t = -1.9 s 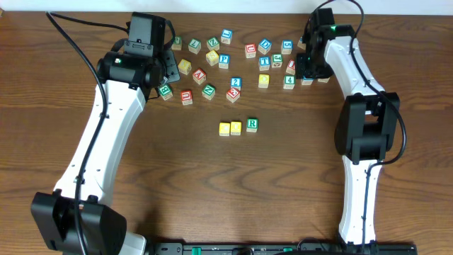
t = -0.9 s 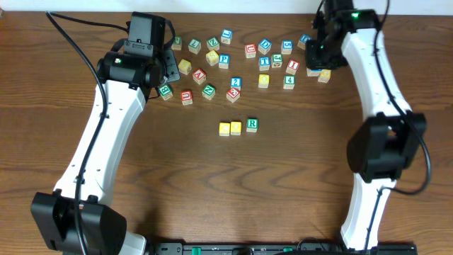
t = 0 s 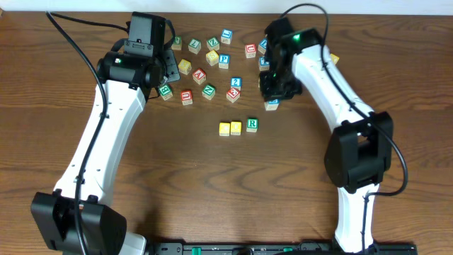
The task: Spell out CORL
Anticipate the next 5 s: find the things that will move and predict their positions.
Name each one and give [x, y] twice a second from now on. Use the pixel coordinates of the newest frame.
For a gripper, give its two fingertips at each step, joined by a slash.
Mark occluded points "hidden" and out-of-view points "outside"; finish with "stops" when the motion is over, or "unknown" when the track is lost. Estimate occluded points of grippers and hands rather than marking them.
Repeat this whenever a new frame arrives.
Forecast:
blue L block: [272, 103] [263, 116] [268, 123] stops
robot's right gripper: [268, 99]/[273, 99] [260, 112]/[266, 112] [264, 119]/[270, 119] [265, 122]/[272, 123] [263, 122]/[273, 122] [261, 120]/[274, 121] [260, 120]/[275, 120] [264, 107]/[275, 107] [248, 104]/[254, 104] [253, 106]/[254, 106] [250, 116]/[251, 116]

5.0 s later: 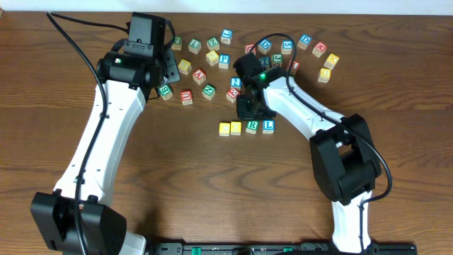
blue L block: [268, 127] [268, 127] [268, 127] [268, 127] [268, 127] [268, 127] [268, 127] [268, 128] [268, 130] [266, 129] [257, 129]
robot's right gripper: [250, 116]/[251, 116] [249, 118]/[250, 118] [245, 117]/[245, 117] [251, 112]/[252, 112] [287, 112]/[289, 112] [281, 118]/[282, 118] [272, 117]/[275, 117] [271, 120]/[273, 120] [272, 119]/[274, 119] [279, 129]/[281, 130] [264, 131]/[266, 131]

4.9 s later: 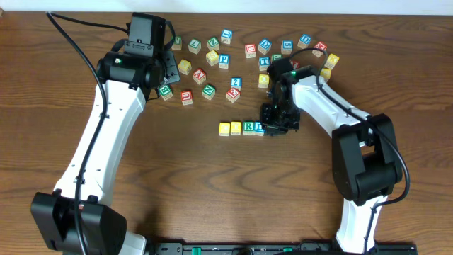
robot's left gripper: [150, 71]/[167, 68] [150, 71]/[167, 68] [148, 70]/[165, 67] [117, 69]/[134, 65] [110, 71]/[127, 66] stops
robot's right gripper: [266, 132]/[268, 133] [258, 130]/[261, 130] [261, 112]/[265, 112] [232, 99]/[236, 99] [229, 113]/[234, 112] [231, 118]/[236, 117] [231, 121]/[235, 121] [238, 112]/[243, 112] [246, 119]/[249, 119] [246, 121]/[250, 121] [237, 107]/[242, 107]

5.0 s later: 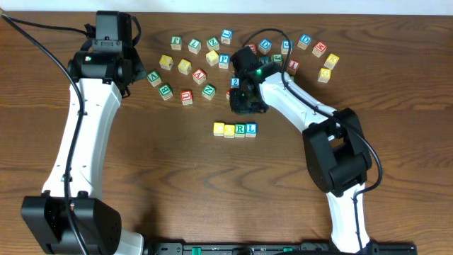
robot's left gripper: [110, 73]/[127, 68] [110, 73]/[127, 68] [110, 74]/[127, 69] [110, 74]/[127, 69] [107, 74]/[124, 69] [96, 77]/[113, 71] [96, 78]/[113, 72] [83, 79]/[115, 69] [78, 80]/[117, 68] stops
robot's right gripper: [237, 107]/[242, 107] [219, 106]/[223, 105] [218, 115]/[219, 115] [216, 120]/[217, 119] [207, 110]/[210, 109] [206, 123]/[209, 122] [207, 119]/[212, 118] [262, 71]/[270, 71] [320, 57]/[359, 63] [339, 73]/[384, 80] [342, 98]/[386, 100]

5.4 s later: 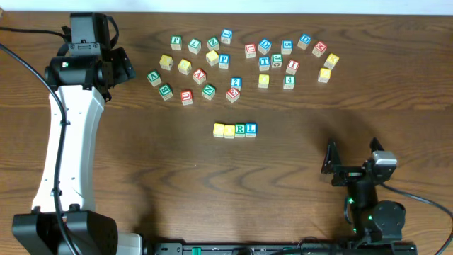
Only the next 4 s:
robot's left gripper: [78, 80]/[117, 68] [78, 80]/[117, 68] [78, 80]/[117, 68] [78, 83]/[118, 73] [71, 92]/[114, 81] [89, 144]/[130, 135] [94, 151]/[134, 143] stops
robot's right gripper: [332, 138]/[371, 138] [327, 144]/[364, 144] stops

